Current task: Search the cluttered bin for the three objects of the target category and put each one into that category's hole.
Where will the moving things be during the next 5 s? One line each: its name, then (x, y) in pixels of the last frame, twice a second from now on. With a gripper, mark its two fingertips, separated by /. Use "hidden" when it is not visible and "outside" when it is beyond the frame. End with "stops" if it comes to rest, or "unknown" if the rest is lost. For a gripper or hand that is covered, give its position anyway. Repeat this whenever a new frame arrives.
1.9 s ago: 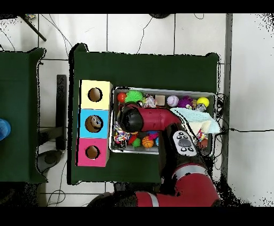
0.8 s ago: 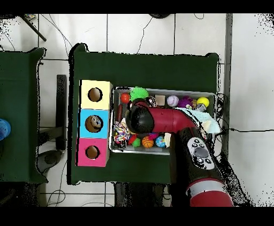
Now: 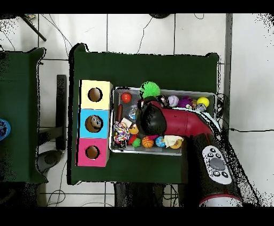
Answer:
green spiky ball toy: (150, 90) (158, 91) (168, 94) (176, 98) (182, 103) (180, 111) (177, 120) (180, 130) (177, 133) (176, 134) (176, 136)
orange striped tiger toy: hidden hidden hidden hidden hidden hidden hidden (160, 149) (156, 143) stops
gripper: (153, 97)/(153, 97) (160, 98)/(160, 98) (170, 100)/(170, 100) (179, 107)/(179, 107) (184, 109)/(184, 109) (182, 118)/(182, 118) (179, 127)/(179, 127) (178, 135)/(188, 135) (179, 136)/(189, 135) (178, 127)/(188, 126) (171, 117)/(180, 116)

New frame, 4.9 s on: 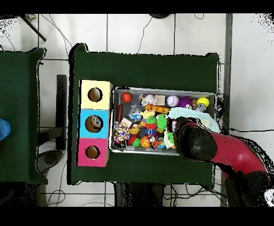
green spiky ball toy: (176, 136) hidden hidden hidden hidden (173, 140) (171, 142) (167, 146) stops
gripper: (173, 117)/(182, 116) (164, 117)/(173, 115) (153, 116)/(162, 114) (141, 116)/(149, 113) (134, 117)/(142, 113) (137, 114)/(145, 111) (143, 113)/(151, 111) (143, 113)/(151, 110) (143, 111)/(151, 109) (138, 107)/(146, 104) (137, 105)/(145, 102)

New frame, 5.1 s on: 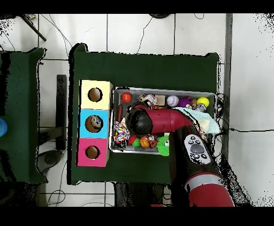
crumpled patterned paper: (148, 100) (148, 100) (148, 100) (146, 101) (143, 102) stops
gripper: (137, 105)/(145, 102) (137, 104)/(145, 101) (139, 100)/(147, 97) (136, 101)/(144, 98) (131, 103)/(138, 100) (129, 103)/(137, 100) (130, 102)/(138, 99) (130, 103)/(137, 100) (130, 105)/(137, 102) (130, 108)/(137, 105) (130, 109)/(136, 105)

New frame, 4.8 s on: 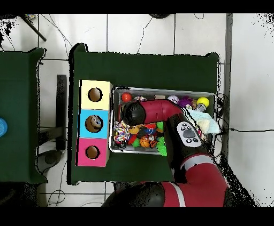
crumpled patterned paper: (141, 102) (143, 101) (144, 100) (144, 100) (145, 100) (155, 100) (163, 100) (164, 101) (159, 100) stops
wooden cube: (160, 100) (160, 100) hidden hidden hidden (169, 101) (171, 101) (172, 102) (170, 103) stops
white baseball: (173, 101) (173, 101) (173, 101) (173, 101) (173, 101) (176, 101) (179, 101) (180, 101) (179, 101) stops
gripper: (130, 108)/(136, 105) (131, 106)/(138, 103) (133, 104)/(140, 101) (133, 104)/(140, 101) (135, 105)/(141, 102) (144, 105)/(152, 102) (155, 105)/(163, 103) (156, 105)/(164, 105) (159, 108)/(166, 110) (165, 108)/(172, 111) (173, 109)/(180, 113)

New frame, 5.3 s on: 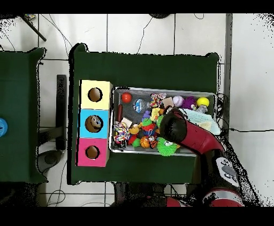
gripper: (174, 108)/(181, 112) (174, 107)/(180, 113) (164, 107)/(169, 113) (151, 108)/(156, 115) (151, 112)/(155, 119) (148, 121)/(153, 127) (149, 123)/(154, 130) (153, 119)/(158, 126) (156, 105)/(160, 112) (151, 102)/(155, 109) (138, 108)/(142, 114)

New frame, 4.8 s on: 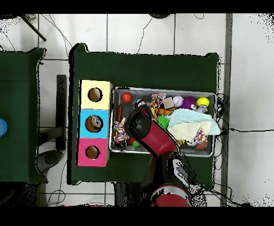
gripper: (143, 104)/(148, 111) (133, 112)/(138, 118) (135, 114)/(140, 120) (144, 116)/(148, 123) (149, 120)/(152, 128) (157, 121)/(159, 129) (166, 118)/(167, 125) (162, 114)/(164, 122) (160, 112)/(161, 120) (156, 110)/(158, 117) (153, 106)/(155, 113)

